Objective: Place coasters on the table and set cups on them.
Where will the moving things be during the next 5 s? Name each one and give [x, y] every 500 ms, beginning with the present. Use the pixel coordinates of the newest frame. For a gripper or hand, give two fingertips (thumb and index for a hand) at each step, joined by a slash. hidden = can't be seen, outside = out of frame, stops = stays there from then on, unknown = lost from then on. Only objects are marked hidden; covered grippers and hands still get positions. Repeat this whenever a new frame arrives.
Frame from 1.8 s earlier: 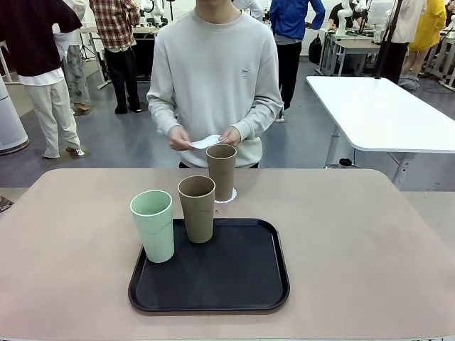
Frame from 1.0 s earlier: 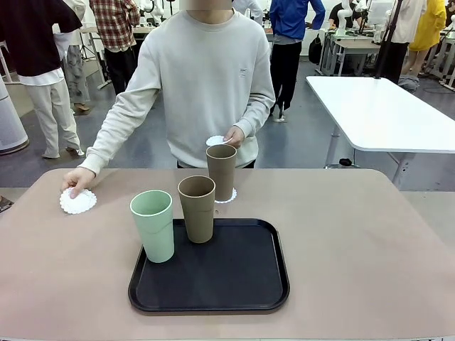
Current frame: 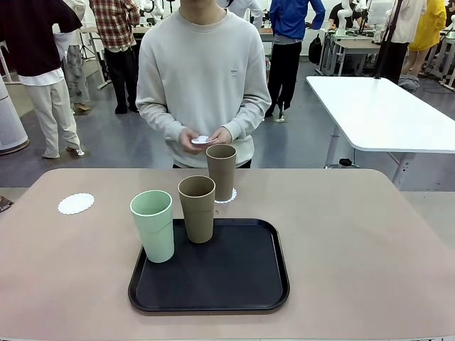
white paper coaster: [204, 140] [196, 141] [197, 141] [204, 141] [211, 140] [215, 139] stops
hand on the left: [199, 139]/[201, 148] [196, 140]/[194, 148] [198, 141]/[195, 148] [205, 141]/[202, 148] [211, 140]/[208, 147] [214, 138]/[211, 146] [215, 136]/[213, 144] [215, 136]/[213, 143] [213, 136]/[211, 143] stops
hand on the right: [208, 140]/[205, 145] [199, 141]/[197, 147] [200, 141]/[198, 147] [207, 141]/[206, 147] [213, 140]/[214, 145] [216, 138]/[218, 144] stops
robot's left gripper: outside outside outside outside outside [10, 168]/[10, 186] [75, 178]/[65, 163] [88, 212]/[82, 192] [81, 230]/[79, 209] [83, 225]/[82, 204] [89, 219]/[99, 194]

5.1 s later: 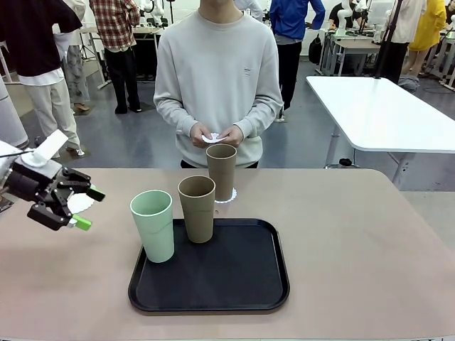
light green cup: [153, 224] [153, 224] [153, 224] [153, 224] [153, 224] [153, 224] [153, 224] [153, 225] [157, 228] [162, 231] [162, 228]
robot's left gripper: [90, 225]/[104, 198] [93, 240]/[110, 214] [101, 236]/[115, 212] [111, 231]/[127, 208] [122, 233]/[136, 211] [127, 238]/[142, 216] [134, 239]/[150, 217] [140, 242]/[156, 218] [144, 250]/[161, 225] [151, 255]/[169, 230] [152, 255]/[169, 230]

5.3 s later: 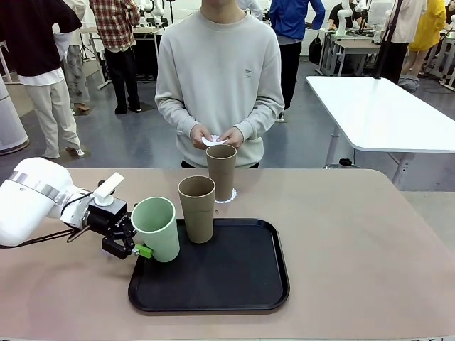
light green cup: [156, 228] [157, 226] [159, 224] [160, 224] [161, 224] [144, 210] [127, 196] [111, 181] [105, 167] [73, 142] [51, 130]
robot's left gripper: [152, 254]/[169, 229] [154, 250]/[169, 225] [154, 250]/[170, 226] [158, 247]/[172, 222] [159, 246]/[173, 223] [171, 239]/[174, 233] [161, 247]/[174, 227] [114, 215]/[134, 192] [103, 188]/[122, 166] [83, 165]/[96, 146] [58, 149]/[63, 135]

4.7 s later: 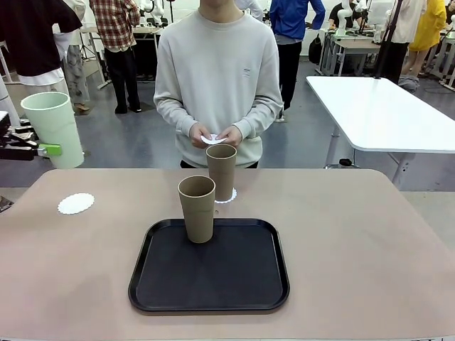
light green cup: [54, 129] [50, 131] [50, 132] [54, 141] [58, 150] [55, 158] [56, 165] [59, 171] [62, 176] [64, 178] [65, 179]
robot's left gripper: [65, 152]/[73, 135] [59, 149]/[62, 135] [59, 150]/[60, 136] [60, 152]/[62, 138] [65, 166]/[68, 153] [62, 174]/[66, 162] [65, 186]/[70, 173] [66, 189]/[71, 176] [68, 190]/[73, 178] [70, 195]/[76, 182] [70, 196]/[76, 181]

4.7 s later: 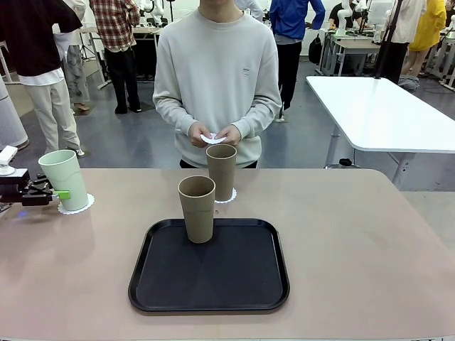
robot's left gripper: [71, 195]/[76, 182] [68, 198]/[75, 182] [65, 207]/[73, 190] [40, 201]/[48, 183] outside/[3, 161] [9, 189]/[16, 170] [17, 197]/[18, 172] [12, 199]/[16, 174] [14, 198]/[16, 174] outside outside

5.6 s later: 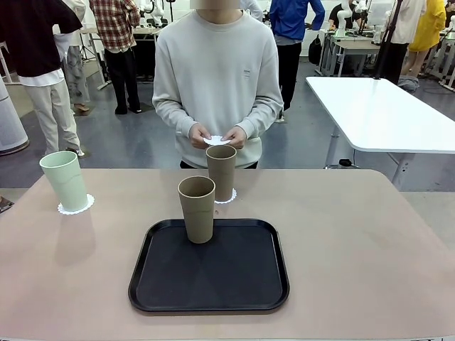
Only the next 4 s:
white paper coaster: [217, 141] [220, 141] [240, 148] [296, 176] [353, 205] stops
hand on the left: [210, 139]/[208, 146] [212, 138]/[211, 145] [214, 139]/[213, 143] [211, 140]/[212, 144] [209, 141]/[211, 145] [203, 141]/[205, 146] [197, 141]/[198, 148] [193, 142]/[193, 149] [191, 144]/[192, 151]
hand on the right: [222, 139]/[225, 144] [226, 140]/[229, 144] [245, 146]/[248, 150] [300, 172]/[304, 173] [354, 198]/[360, 196] [291, 176]/[293, 179] [228, 155]/[226, 162] [189, 144]/[186, 152] [187, 145]/[184, 154]

